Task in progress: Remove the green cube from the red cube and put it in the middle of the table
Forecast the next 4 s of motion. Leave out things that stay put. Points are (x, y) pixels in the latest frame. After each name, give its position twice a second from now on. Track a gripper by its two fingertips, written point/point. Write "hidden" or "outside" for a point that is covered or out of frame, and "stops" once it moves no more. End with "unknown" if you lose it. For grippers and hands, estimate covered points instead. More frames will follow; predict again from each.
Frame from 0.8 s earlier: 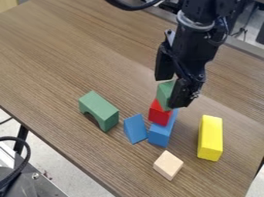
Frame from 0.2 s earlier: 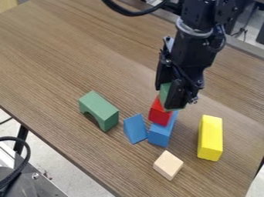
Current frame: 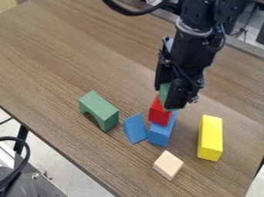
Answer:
green cube: (171, 97) (145, 79) (119, 62) (107, 64) (104, 73) (101, 73) (98, 76) stops
black robot gripper: (162, 90)/(172, 109) (135, 74)/(148, 90) (108, 58)/(124, 71) (97, 61)/(113, 72) (94, 70)/(110, 80) (91, 70)/(106, 79) (89, 62)/(108, 75) (103, 52)/(124, 69) (127, 53)/(146, 74)

